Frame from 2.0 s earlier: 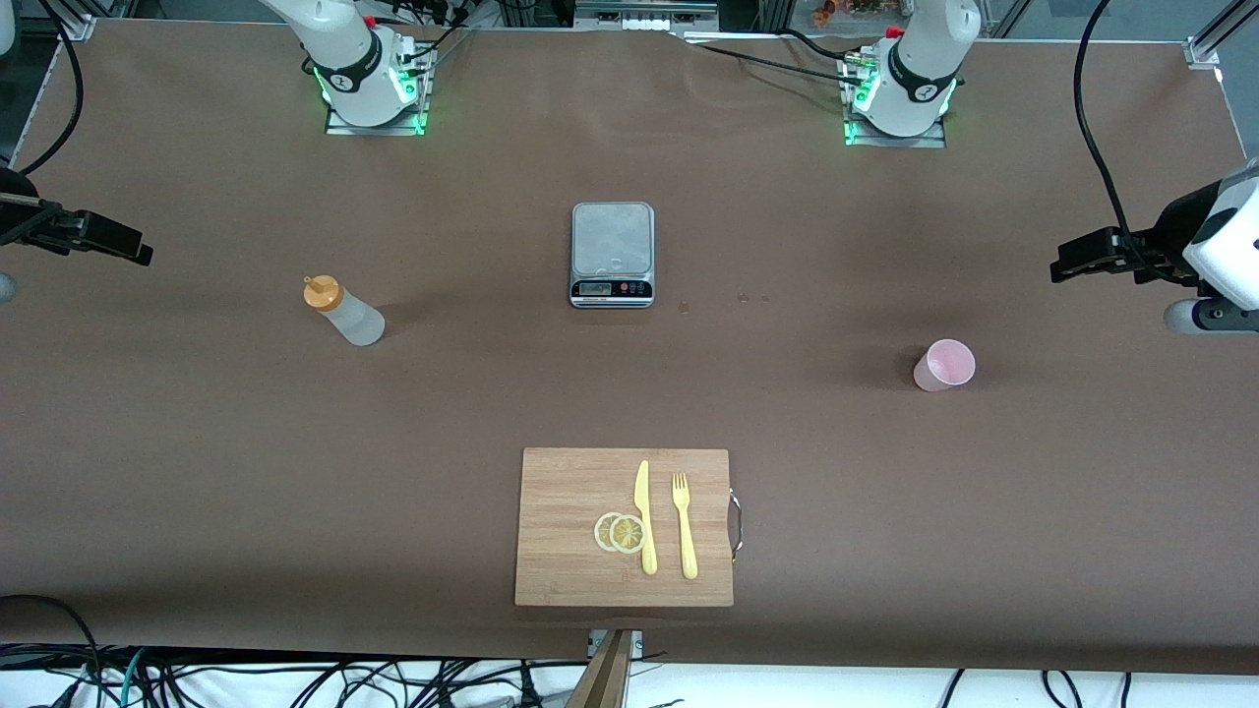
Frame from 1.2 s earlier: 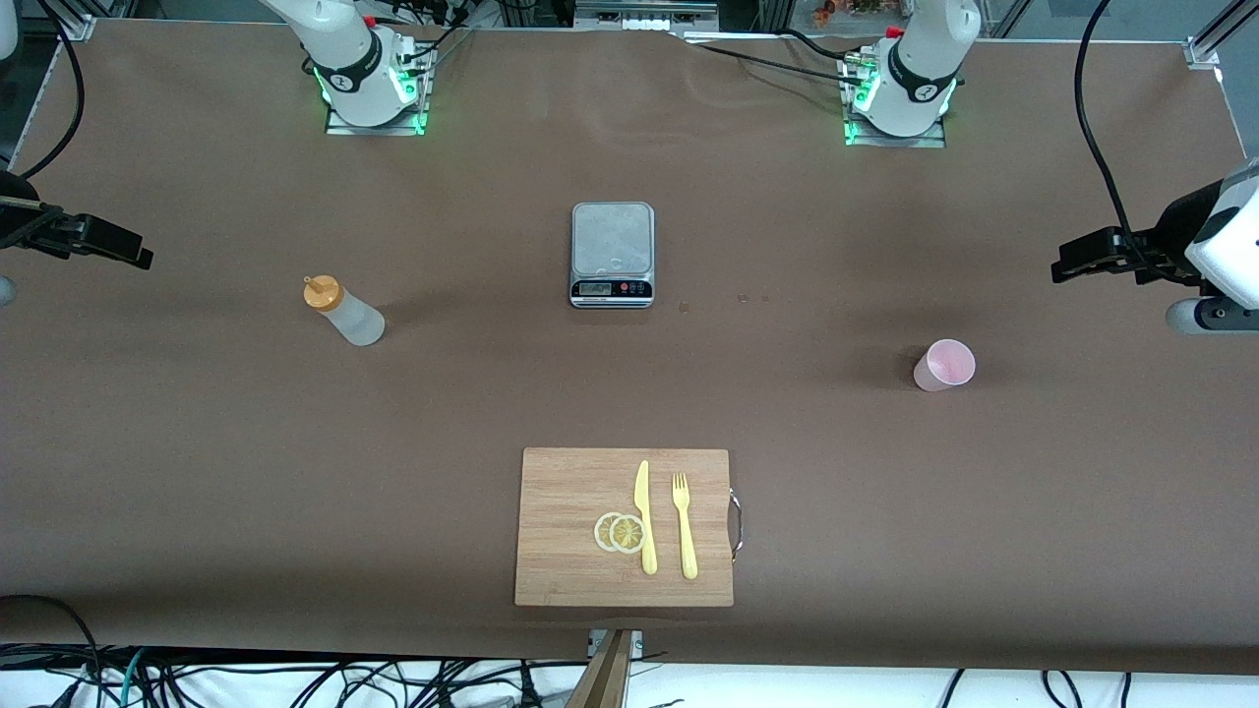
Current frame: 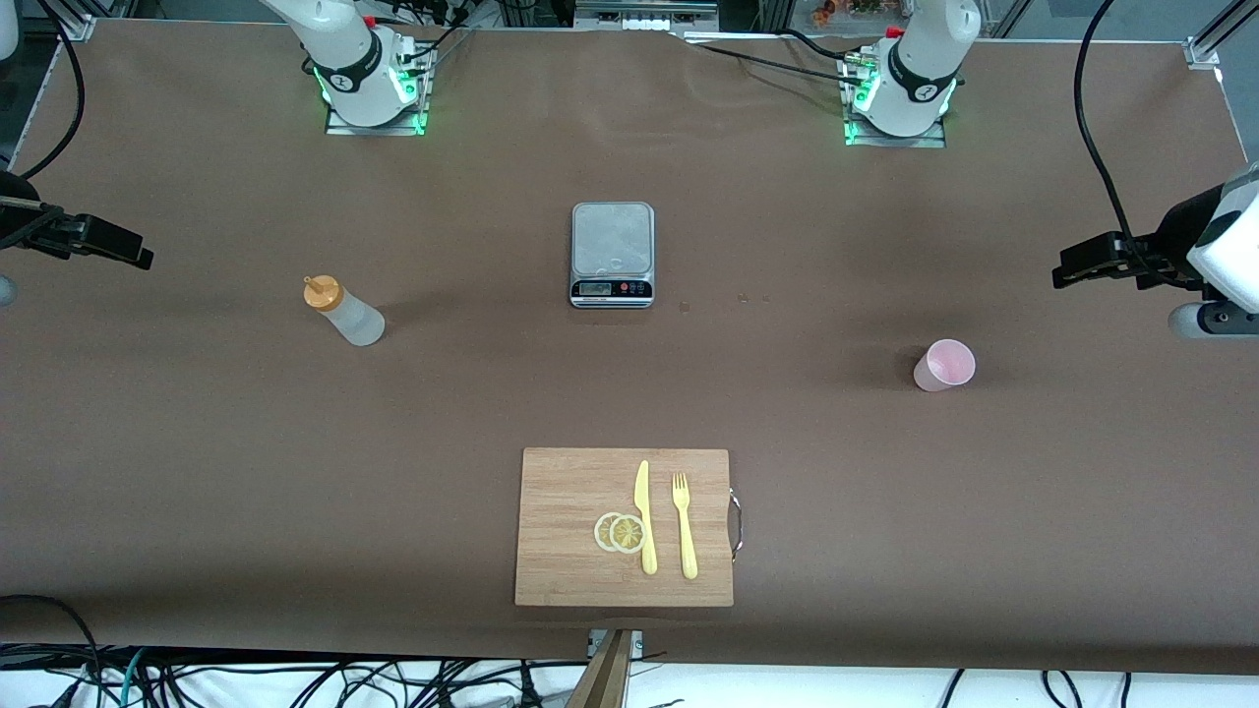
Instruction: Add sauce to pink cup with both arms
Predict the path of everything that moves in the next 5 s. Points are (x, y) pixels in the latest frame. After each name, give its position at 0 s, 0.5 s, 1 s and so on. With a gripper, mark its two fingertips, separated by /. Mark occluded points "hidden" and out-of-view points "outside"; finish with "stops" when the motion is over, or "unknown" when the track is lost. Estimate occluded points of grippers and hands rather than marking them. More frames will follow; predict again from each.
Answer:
pink cup: (944, 366) (944, 366) (944, 366) (944, 366) (944, 366) (944, 366) (944, 366) (944, 367) (937, 367) (855, 361) (700, 285)
robot's left gripper: (1057, 279)/(1134, 280) (1050, 288)/(1125, 289) (1046, 288)/(1122, 289) (1025, 300)/(1099, 303) (976, 360)/(1040, 366) (971, 372)/(1026, 379) (954, 369)/(1003, 374) (956, 367)/(983, 370) (965, 370)/(966, 370) (883, 364)/(884, 364) (725, 284)/(726, 284)

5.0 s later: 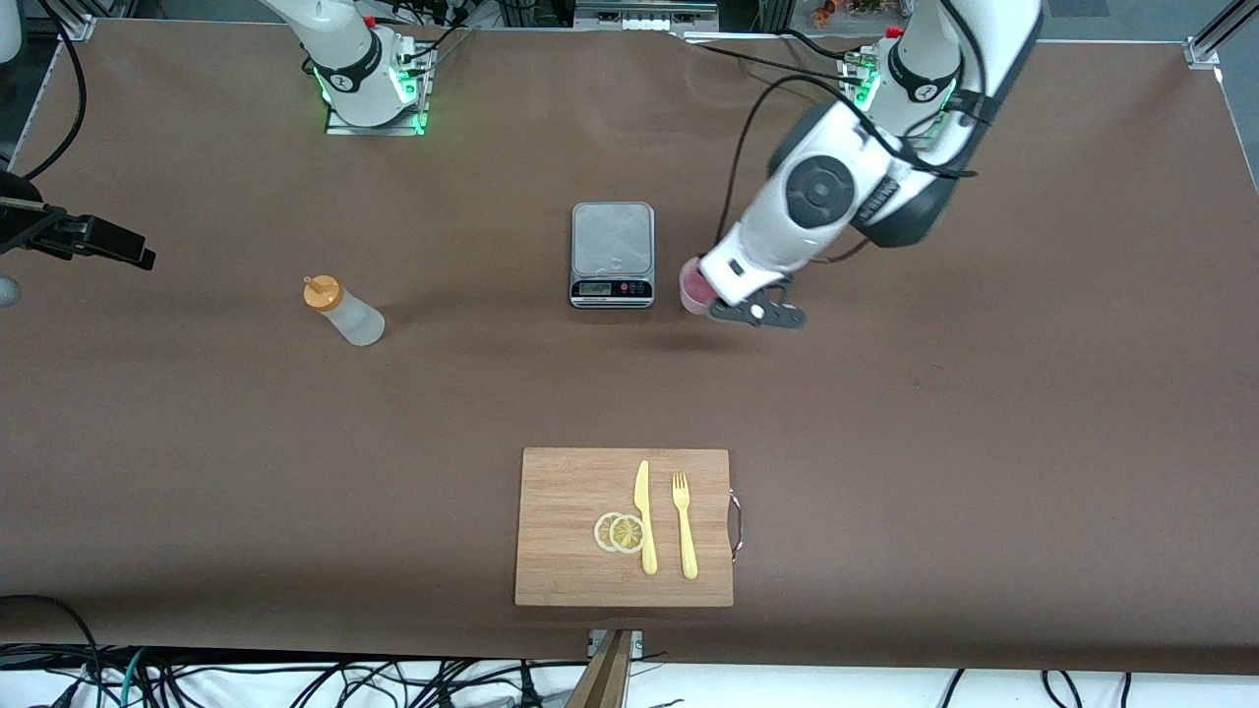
pink cup: (700, 285) (640, 240) (613, 222) stops
robot's left gripper: (726, 285)/(728, 285) (649, 224)/(651, 224) (634, 218)/(635, 218) (624, 224)/(641, 225) (606, 221)/(662, 222) (722, 270)/(789, 261) (921, 302)/(993, 297) (1018, 299)/(1090, 295) (1033, 295)/(1106, 291) stops
robot's right gripper: (73, 252)/(147, 261) (74, 252)/(147, 262) (110, 269)/(182, 272) (182, 313)/(229, 278) (240, 339)/(250, 287) (305, 355)/(300, 302) (327, 336)/(318, 287) (338, 329)/(332, 281) (343, 328)/(338, 280) (354, 330)/(348, 283) (365, 322)/(361, 291)

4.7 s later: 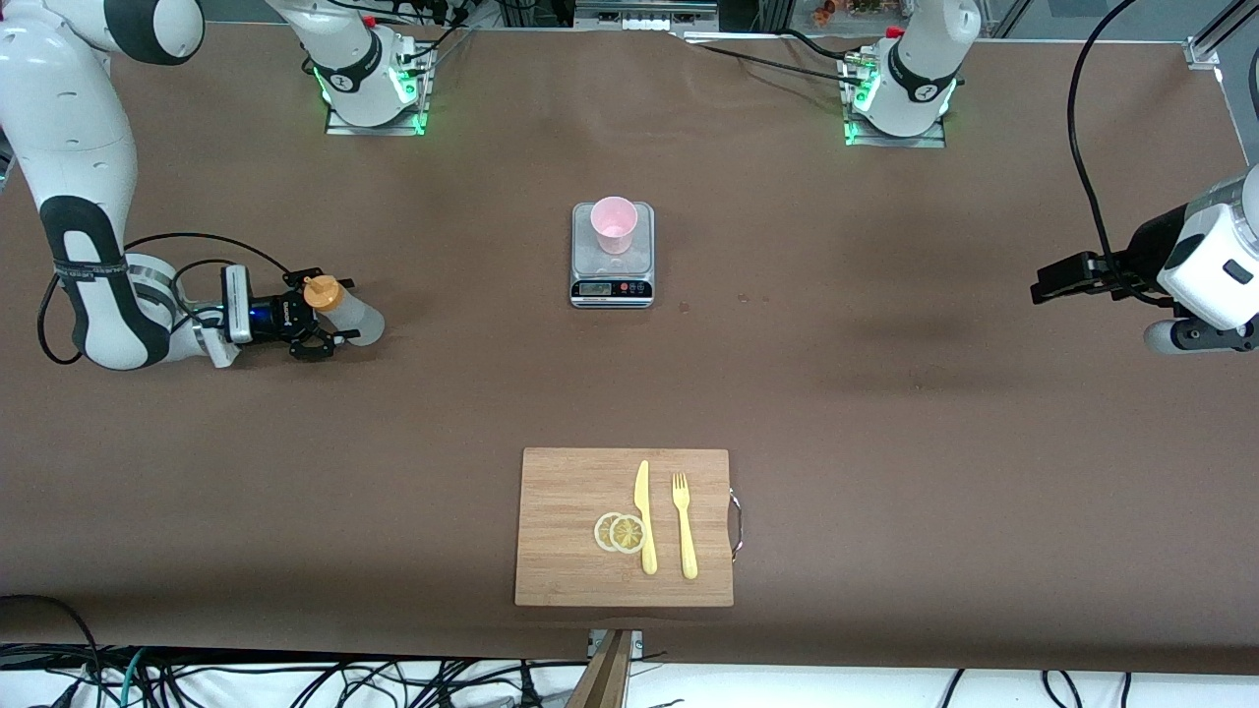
sauce bottle with orange cap: (346, 313) (353, 316) (359, 320) (371, 319) (404, 302) (436, 285) (478, 264) (510, 228) (513, 226) (519, 221) (524, 217)
robot's right gripper: (359, 330)/(353, 283) (366, 320)/(362, 294) (372, 320)/(369, 302) (388, 325)/(382, 307) (395, 316)/(389, 297) (437, 299)/(431, 279) (481, 270)/(479, 249) (505, 251)/(505, 230) (509, 238)/(510, 219) stops

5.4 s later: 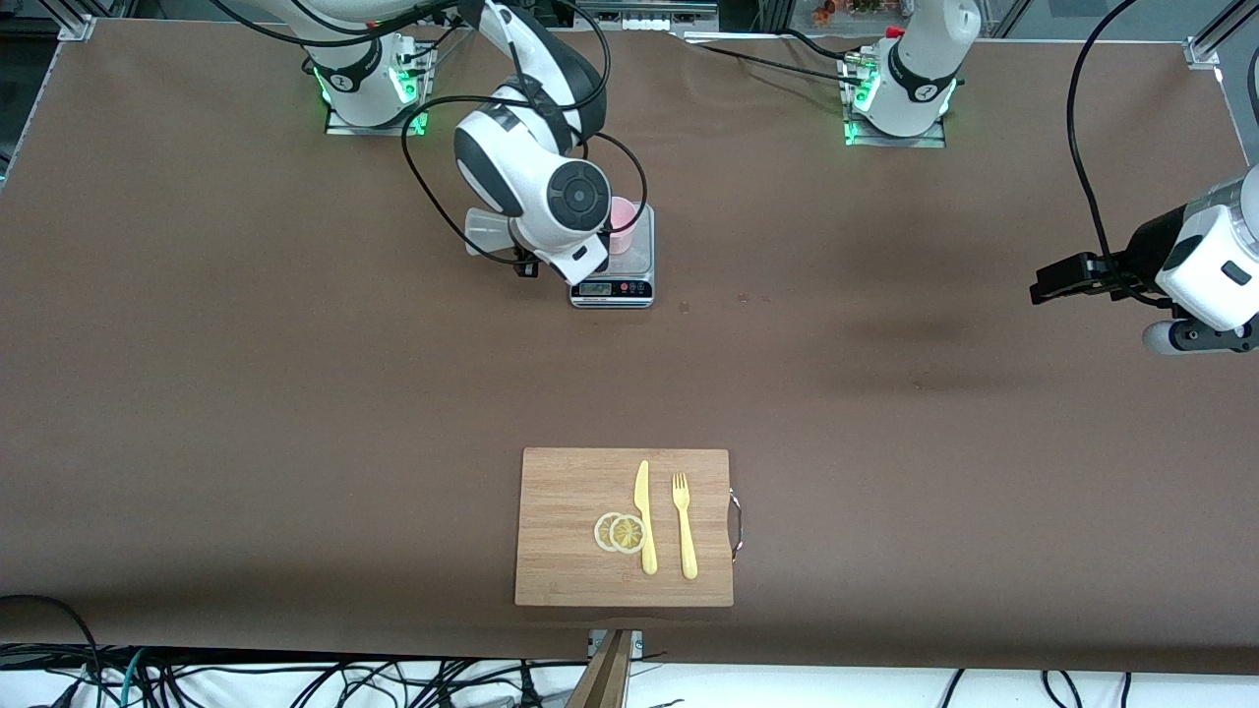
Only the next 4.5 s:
sauce bottle with orange cap: (521, 228) (506, 270) (442, 318) (401, 344) stops
robot's right gripper: (518, 248)/(518, 229) (508, 282)/(506, 261) (454, 330)/(451, 309) (417, 355)/(413, 335) (412, 347)/(408, 329) (412, 352)/(405, 323) (368, 372)/(356, 321) (249, 368)/(260, 309) (179, 331)/(232, 292) (140, 242)/(210, 243)

